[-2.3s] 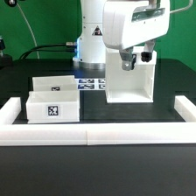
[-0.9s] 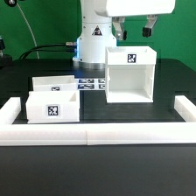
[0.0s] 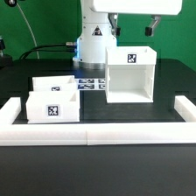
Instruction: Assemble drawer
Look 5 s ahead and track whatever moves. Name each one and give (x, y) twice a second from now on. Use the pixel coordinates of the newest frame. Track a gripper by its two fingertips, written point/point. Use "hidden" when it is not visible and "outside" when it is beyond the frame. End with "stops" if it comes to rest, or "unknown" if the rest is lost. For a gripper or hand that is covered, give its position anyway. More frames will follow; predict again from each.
white open-front drawer housing: (130, 74) (130, 74) (130, 74) (130, 74) (126, 74) (124, 74) (125, 76) (135, 82) (144, 91) (145, 92) (140, 92)
gripper: (120, 35)/(147, 36) (126, 38)/(153, 37) (129, 43)/(156, 40) (133, 54)/(159, 52) (142, 56)/(149, 56) (145, 56)/(146, 56) (146, 57)/(147, 57) (161, 63)/(163, 63) (170, 69)/(172, 69) (171, 68)/(173, 68) (169, 72)/(172, 72)

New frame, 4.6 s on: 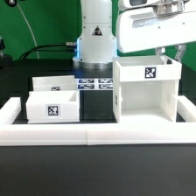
white open-front drawer housing: (145, 91) (141, 92) (147, 91) (151, 90) (156, 90) (163, 91) (166, 94) stops
gripper: (171, 68)/(173, 68) (169, 73)/(172, 73) (172, 72)/(175, 72) (171, 73)/(174, 73) (168, 73)/(169, 73) (172, 75)/(173, 75) (176, 79)/(177, 79) (176, 78)/(179, 78) (174, 77)/(186, 74) (161, 60)/(181, 53) (153, 55)/(179, 46)

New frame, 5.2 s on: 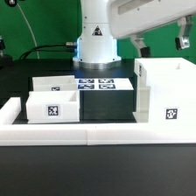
white drawer tray with knob: (54, 107) (54, 107) (54, 107) (54, 107) (54, 107) (54, 107) (54, 107) (54, 107) (54, 107) (52, 106) (48, 106)
gripper: (141, 53)/(174, 45) (111, 49)/(148, 41) (82, 61)/(117, 57) (74, 63)/(109, 59) (69, 74)/(103, 70) (64, 85)/(96, 82) (55, 87)/(86, 84) (54, 100)/(85, 97) (58, 108)/(88, 105) (65, 107)/(80, 106) (71, 107)/(73, 107)

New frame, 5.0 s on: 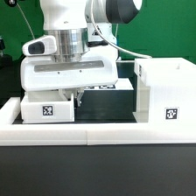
white drawer tray with knob: (48, 106) (48, 106) (50, 98) (59, 95) (69, 96) (81, 100) (92, 103) (95, 104) (94, 104) (95, 105) (106, 108)
gripper: (71, 107)/(73, 107) (71, 106)/(73, 105) (71, 95)/(73, 95) (77, 95)/(78, 95) (75, 94)/(76, 94) (85, 97)/(85, 97) (86, 99)/(86, 98) (88, 100)/(88, 99) (89, 101)/(90, 100) (85, 101)/(85, 100) (98, 103)/(98, 102)

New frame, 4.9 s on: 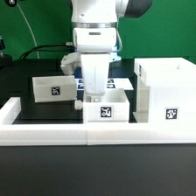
white drawer tray with knob: (105, 107) (111, 109) (116, 111) (120, 111) (121, 112) (122, 112) stops
gripper: (97, 103)/(96, 102) (97, 104)/(97, 103) (107, 107)/(107, 107) (110, 107)/(109, 107) (110, 108)/(110, 107) (110, 108)/(110, 107) (110, 108)/(110, 107) (110, 108)/(110, 107) (109, 108)/(109, 108) (110, 108)/(110, 108) (114, 108)/(113, 107)

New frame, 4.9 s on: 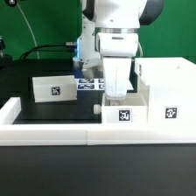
white drawer tray with knob: (123, 112) (121, 112) (122, 112) (122, 112) (122, 112) (122, 112) (122, 113) (123, 113) (124, 112) (127, 112) (127, 113)
gripper: (114, 108)/(114, 107) (112, 108)/(112, 108) (113, 108)/(113, 108) (113, 108)/(113, 108) (112, 108)/(112, 108) (111, 108)/(111, 107) (111, 108)/(111, 107) (115, 107)/(115, 106) (115, 107)/(115, 106) (117, 107)/(116, 107) (117, 109)/(116, 104)

